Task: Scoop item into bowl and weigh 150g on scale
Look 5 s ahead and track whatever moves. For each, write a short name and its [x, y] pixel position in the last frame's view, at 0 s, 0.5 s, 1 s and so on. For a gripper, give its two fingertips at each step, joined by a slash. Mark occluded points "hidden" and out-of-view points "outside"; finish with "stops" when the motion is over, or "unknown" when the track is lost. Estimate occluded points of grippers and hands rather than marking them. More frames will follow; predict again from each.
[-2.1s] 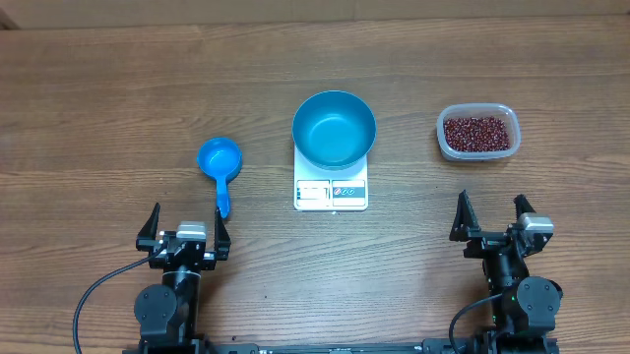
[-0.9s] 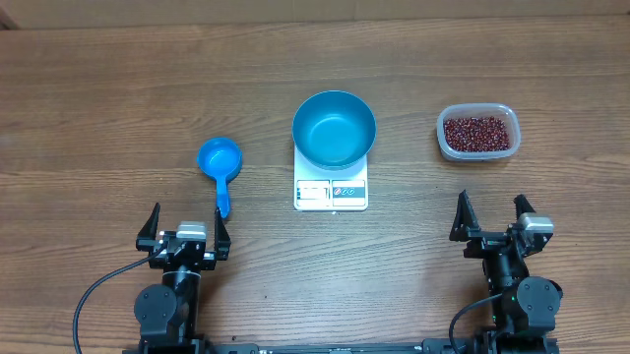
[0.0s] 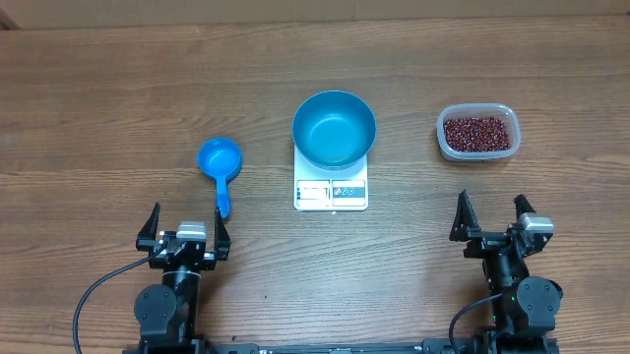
robot's left gripper: [161, 205]/[216, 209] [161, 205]/[216, 209] [161, 205]/[216, 209] [162, 209]/[217, 213] [152, 196]/[210, 203] [139, 152]/[200, 161] [138, 141]/[199, 152] [139, 140]/[200, 151] [143, 133]/[202, 145] [147, 130]/[204, 142] [150, 135]/[206, 146]

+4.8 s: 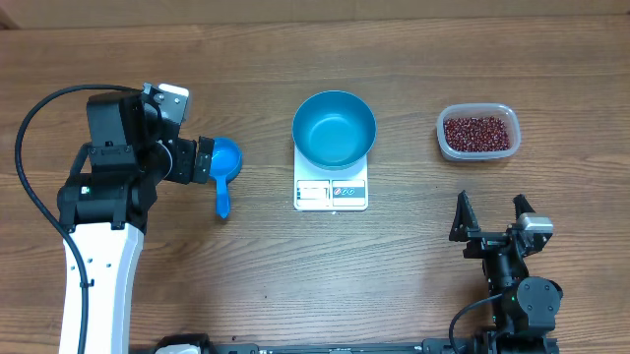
robot's left gripper: [150, 134]/[206, 146] [150, 135]/[206, 146] [151, 132]/[203, 143] [165, 126]/[199, 133] [185, 120]/[189, 121] [162, 118]/[213, 129] [167, 129]/[217, 133] [162, 110]/[212, 110] [161, 124]/[210, 125] [167, 136]/[213, 139] [170, 140]/[215, 144]

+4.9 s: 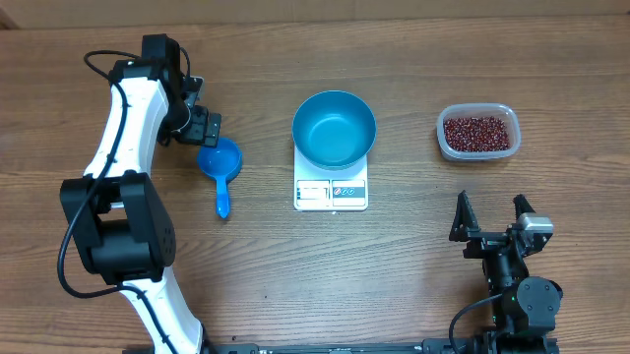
blue measuring scoop: [219, 171] [219, 171] [219, 171] [219, 171] [219, 171] [219, 171] [219, 171] [219, 170] [219, 168] [219, 165] [217, 154]
robot's left gripper: [169, 138]/[214, 142] [174, 147]/[218, 151] [175, 149]/[218, 154] [181, 149]/[213, 153] [178, 149]/[220, 153] [180, 152]/[222, 156] [184, 153]/[219, 157] [189, 153]/[215, 156] [195, 154]/[208, 155] [202, 154]/[202, 154] [198, 141]/[199, 141]

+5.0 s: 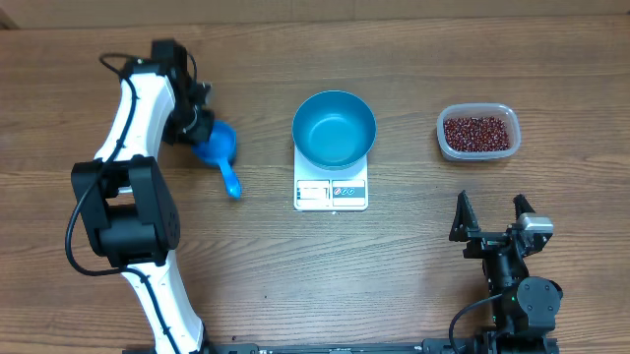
blue measuring scoop: [217, 154] [238, 89] [294, 84] [307, 69] [319, 55] [321, 52] [320, 50] [320, 47] [339, 55] [353, 62] [364, 68]
robot's left gripper: [198, 141]/[199, 141] [216, 82]/[216, 82] [273, 78]/[274, 78] [279, 65]/[280, 65] [295, 60]/[295, 60] [298, 59]/[298, 59] [298, 59]/[298, 59] [297, 59]/[298, 59] [317, 68]/[317, 67] [325, 73]/[325, 72] [334, 76]/[335, 76]
robot's right gripper: [463, 196]/[516, 196] [463, 196]/[516, 196] [463, 196]/[516, 196] [463, 196]/[516, 196] [467, 192]/[521, 193] [480, 185]/[534, 188] [480, 140]/[535, 145] [411, 88]/[434, 78] [374, 87]/[390, 90] [379, 84]/[391, 87] [380, 83]/[392, 87]

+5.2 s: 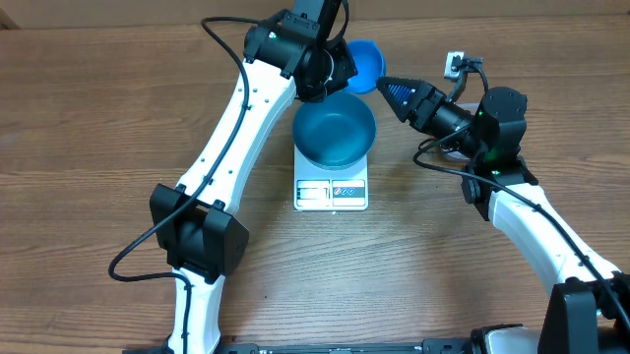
blue measuring scoop: [371, 71] [372, 73] [373, 74] [374, 76] [375, 78] [376, 81] [376, 82] [376, 82] [387, 84] [414, 89] [455, 81]
robot's left gripper: [342, 80]/[342, 80] [343, 82]/[343, 82] [343, 83]/[343, 82] [324, 93]/[364, 70] [294, 81]/[336, 54] [229, 47]/[282, 47] [199, 46]/[255, 52] [198, 48]/[254, 54] [198, 48]/[254, 54] [198, 44]/[254, 50] [201, 43]/[252, 49]
robot's right gripper: [381, 83]/[392, 87] [383, 84]/[391, 87] [388, 85]/[389, 85] [388, 85]/[388, 85] [390, 88]/[390, 88] [391, 88]/[391, 88] [390, 91]/[390, 91] [390, 91]/[390, 91] [391, 92]/[391, 92] [420, 94]/[420, 94] [480, 76]/[480, 76]

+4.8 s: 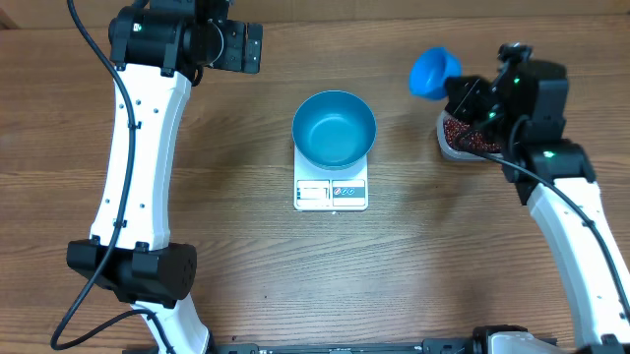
blue measuring scoop: [444, 79] [472, 84] [501, 90] [518, 95] [518, 96] [518, 96] [518, 96] [518, 97] [518, 98] [519, 100] [519, 104]
robot's left gripper: [198, 43]/[254, 49] [247, 50]/[247, 50] [339, 91]/[340, 91] [369, 135]/[369, 135] [369, 162]/[369, 163] [353, 179]/[354, 179] [344, 186]/[344, 186] [337, 185]/[337, 185] [350, 195]/[350, 195] [340, 187]/[341, 187] [335, 186]/[335, 186]
robot's right gripper: [450, 84]/[450, 84] [509, 94]/[509, 94] [516, 99]/[516, 99] [515, 103]/[515, 103] [515, 103]/[515, 103] [515, 103]/[515, 103] [515, 103]/[515, 103] [515, 103]/[515, 103] [516, 103]/[516, 103] [516, 104]/[516, 104] [515, 111]/[515, 111]

